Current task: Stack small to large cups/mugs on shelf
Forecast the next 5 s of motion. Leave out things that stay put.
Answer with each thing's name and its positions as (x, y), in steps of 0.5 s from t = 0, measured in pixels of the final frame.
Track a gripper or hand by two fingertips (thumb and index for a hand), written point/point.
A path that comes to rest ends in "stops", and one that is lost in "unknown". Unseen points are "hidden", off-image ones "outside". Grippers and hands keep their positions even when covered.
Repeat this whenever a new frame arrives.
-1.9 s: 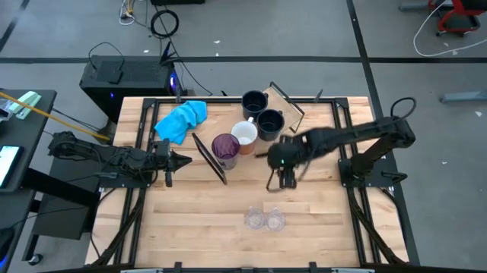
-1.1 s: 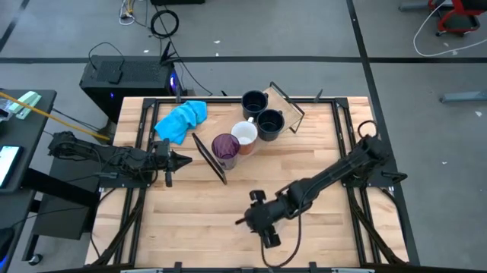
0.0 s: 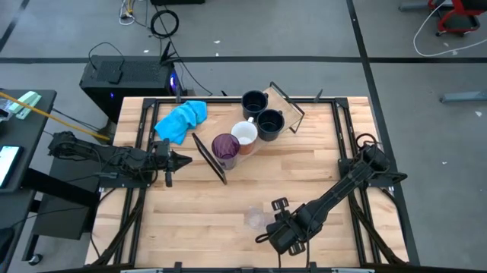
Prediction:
small clear plastic cup: (275, 220) (275, 220) (275, 220) (275, 218) (281, 203) (293, 168) (298, 134) (295, 118) (291, 101) (287, 91) (281, 93)
robot's right gripper: (281, 231)/(278, 224) (280, 230)/(279, 227) (280, 230)/(278, 225) (280, 227)/(279, 225) (286, 216)/(286, 216) (294, 179)/(294, 179) (306, 137)/(306, 136) (302, 109)/(302, 109) (300, 96)/(300, 95) (290, 98)/(290, 97) (284, 99)/(283, 98)

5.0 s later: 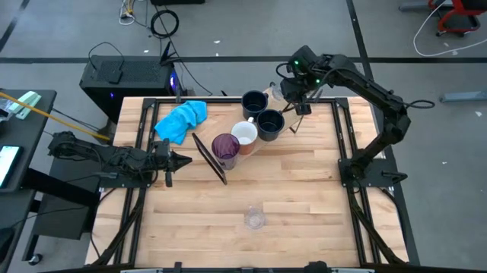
small clear plastic cup: (281, 93) (280, 95) (280, 97) (279, 99) (279, 101) (279, 102) (279, 103) (279, 104) hidden (279, 104) (279, 104)
robot's right gripper: (284, 99)/(283, 98) (282, 101)/(282, 101) (282, 103)/(282, 102) (283, 107)/(283, 106) (283, 108)/(282, 106) (281, 105)/(280, 102) (282, 105)/(281, 100) (281, 102)/(279, 95) (281, 115)/(280, 108) (270, 167)/(268, 159) (259, 197)/(258, 189)

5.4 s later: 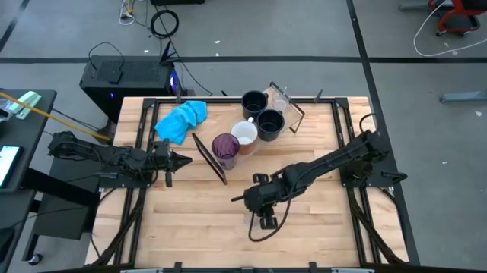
small clear plastic cup: (255, 218) hidden hidden (255, 218) (255, 218) (255, 218) (258, 212) (263, 202) hidden hidden (296, 114)
robot's right gripper: (254, 213)/(253, 205) (255, 226)/(252, 218) (266, 229)/(261, 223) (265, 226)/(260, 221) (263, 224)/(261, 222) (265, 223)/(264, 222) (264, 220)/(264, 220) (273, 200)/(273, 199) (288, 174)/(288, 174) (301, 147)/(301, 147) (300, 126)/(300, 126)

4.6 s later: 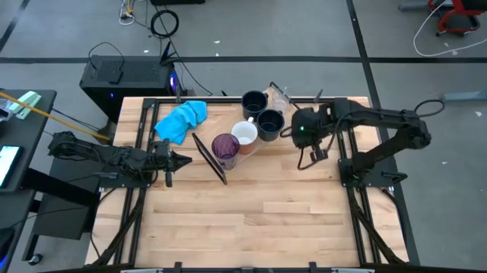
robot's right gripper: (301, 142)/(301, 141) (300, 124)/(300, 124) (296, 123)/(295, 123) (295, 121)/(294, 119) (293, 118)/(292, 114) (292, 118)/(292, 113) (292, 118)/(292, 113) (291, 116)/(290, 107) (296, 114)/(296, 104) (300, 120)/(302, 112) (299, 130)/(299, 122)

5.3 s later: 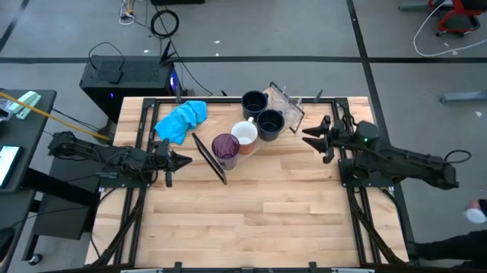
hand on the right: (475, 207)/(465, 212) (474, 209)/(464, 213) (471, 219)/(462, 223) (468, 229)/(460, 234) outside outside outside outside outside outside outside
robot's right gripper: (302, 137)/(302, 130) (303, 151)/(302, 144) (303, 156)/(301, 148) stops

